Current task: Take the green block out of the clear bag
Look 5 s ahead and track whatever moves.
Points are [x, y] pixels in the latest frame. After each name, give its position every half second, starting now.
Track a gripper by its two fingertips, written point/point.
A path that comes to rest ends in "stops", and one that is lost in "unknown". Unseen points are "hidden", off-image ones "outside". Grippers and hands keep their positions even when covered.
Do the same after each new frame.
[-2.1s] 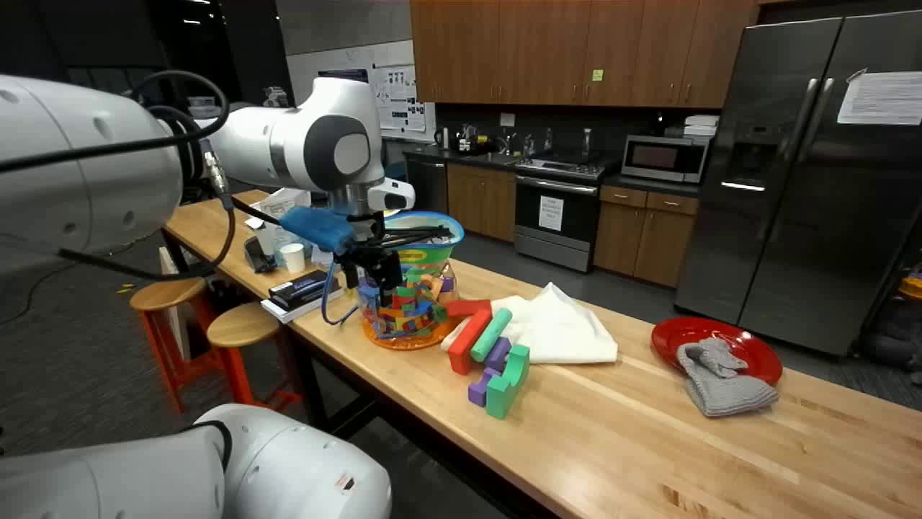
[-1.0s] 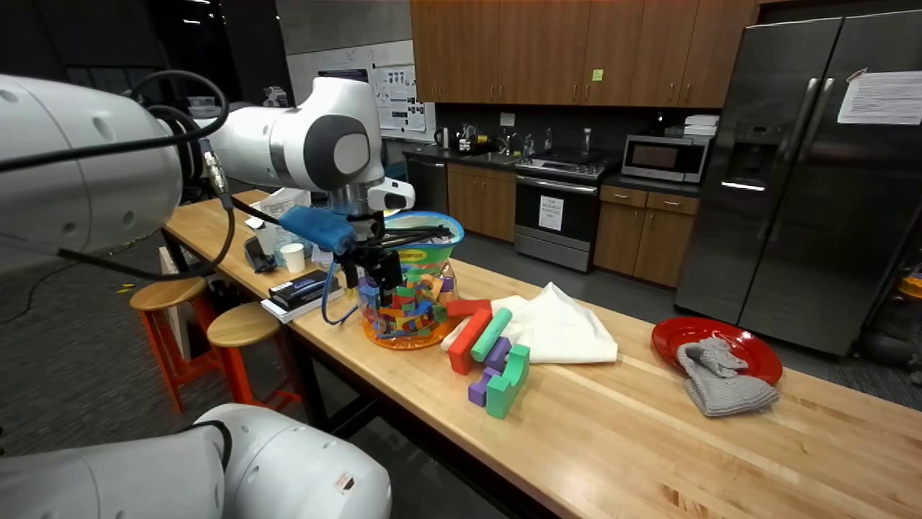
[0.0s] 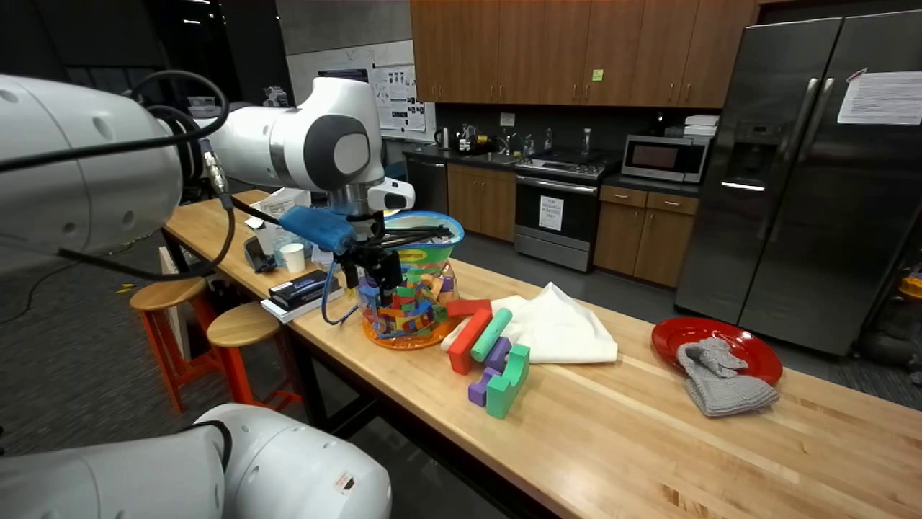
gripper: [388, 305]/[357, 289] [394, 297]/[363, 282] [425, 258]/[392, 249] [442, 225]/[407, 220] [430, 208]/[396, 206] [425, 207]/[391, 206] [425, 207]/[392, 206] [425, 209]/[391, 208] [415, 237]/[382, 236] [412, 260]/[380, 261] [420, 270]/[388, 274]

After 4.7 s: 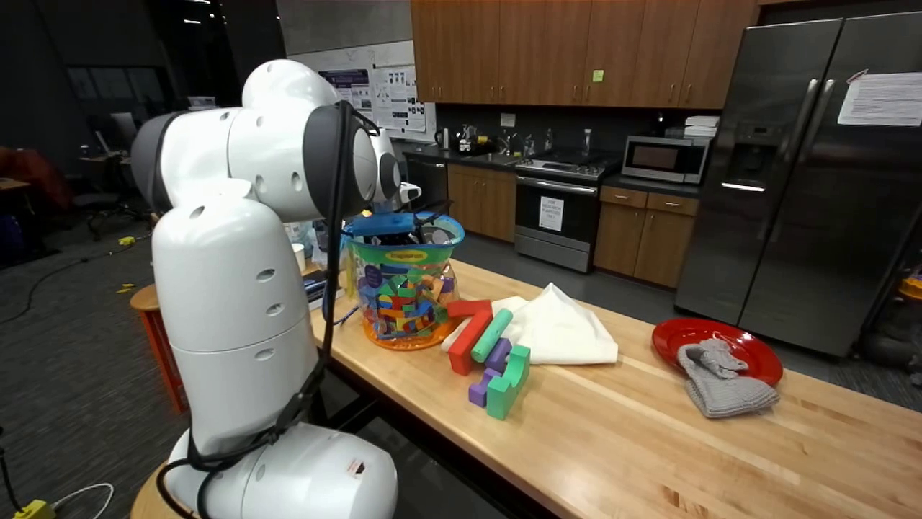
green notched block: [412, 277] [412, 277] [411, 277] [410, 279] [409, 280] [409, 278] [409, 270] [419, 243] [434, 208] [453, 174] [473, 168]
gripper: [417, 263]/[386, 266] [419, 276]/[387, 281] [419, 282]/[386, 288] [415, 285]/[390, 290] [413, 285]/[393, 289] [412, 284]/[394, 288] [409, 273]/[401, 275] [423, 245]/[415, 247] [430, 210]/[422, 213] [448, 177]/[440, 180] [467, 166]/[458, 168]

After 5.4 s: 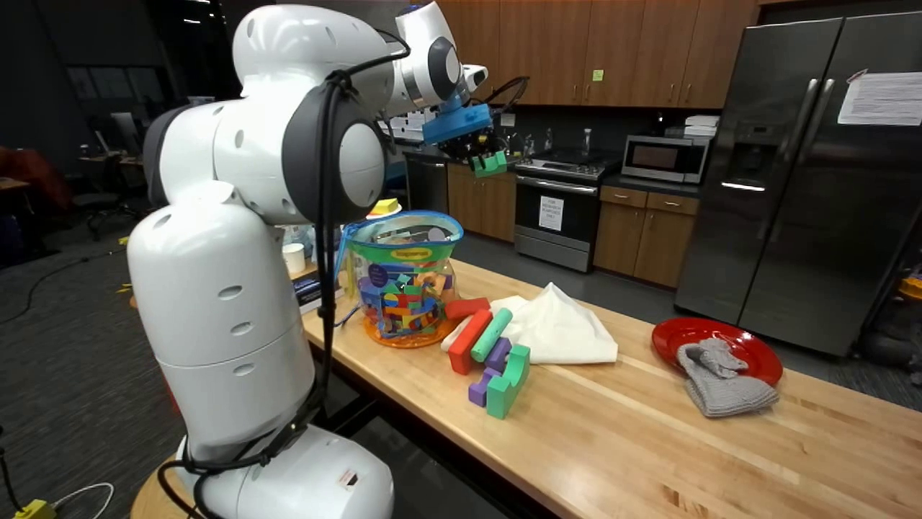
green notched block: [490, 164] [515, 177] [524, 201] [530, 214] [537, 219] [543, 215] [539, 221] [525, 240] [515, 258] [513, 274] [511, 287]
gripper: [484, 167]/[476, 170] [510, 181]/[501, 183] [520, 204]/[511, 205] [521, 221]/[512, 222] [530, 221]/[521, 221] [540, 214]/[531, 215] [531, 224]/[522, 225] [511, 245]/[501, 245] [509, 257]/[499, 257] [505, 275]/[496, 275] [503, 288]/[493, 287]

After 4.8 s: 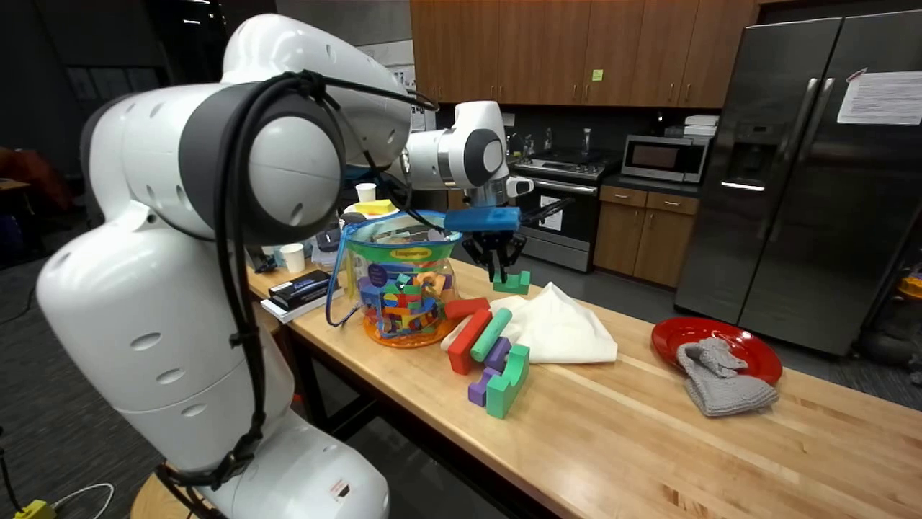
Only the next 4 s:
green notched block: [511, 283] [511, 293] [512, 302] [520, 299] [528, 298] [530, 319] [530, 356] stops
gripper: [504, 282]/[494, 282] [501, 295]/[492, 294] [505, 303]/[496, 302] [513, 300]/[504, 300] [524, 293]/[515, 294] stops

